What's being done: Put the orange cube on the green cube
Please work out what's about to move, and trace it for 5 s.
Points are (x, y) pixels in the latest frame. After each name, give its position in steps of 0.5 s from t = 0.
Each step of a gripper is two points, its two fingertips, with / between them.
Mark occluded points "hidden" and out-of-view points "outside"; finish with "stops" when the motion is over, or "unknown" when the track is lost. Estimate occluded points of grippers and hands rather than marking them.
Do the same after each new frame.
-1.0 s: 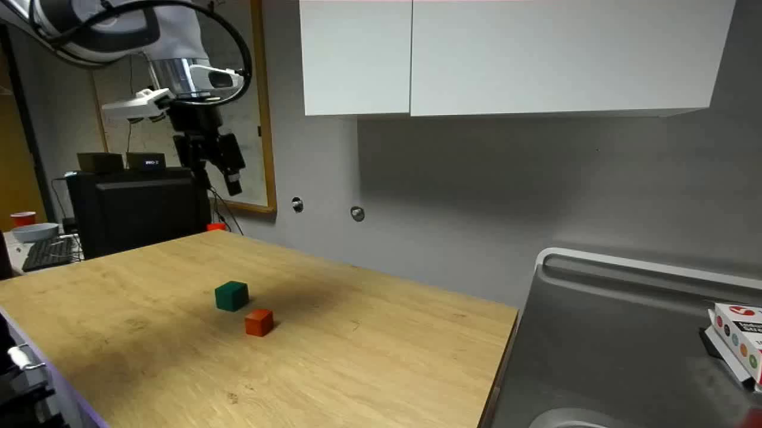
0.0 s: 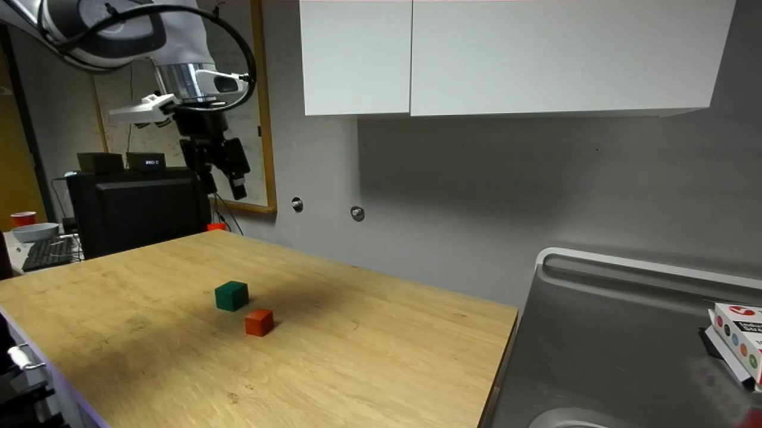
orange cube: (258, 322) (258, 322) (258, 322) (259, 322) (263, 322) (272, 303) (262, 281) (247, 276) (242, 279) (238, 280) (232, 281)
gripper: (241, 199)/(213, 194) (260, 251)/(236, 238) (259, 304)/(240, 283) (268, 330)/(251, 307) (271, 334)/(262, 322) (281, 312)/(272, 303) (271, 288)/(260, 281) (256, 281)/(245, 277) (251, 284)/(240, 280) (248, 285)/(237, 281) (240, 286)/(229, 282)

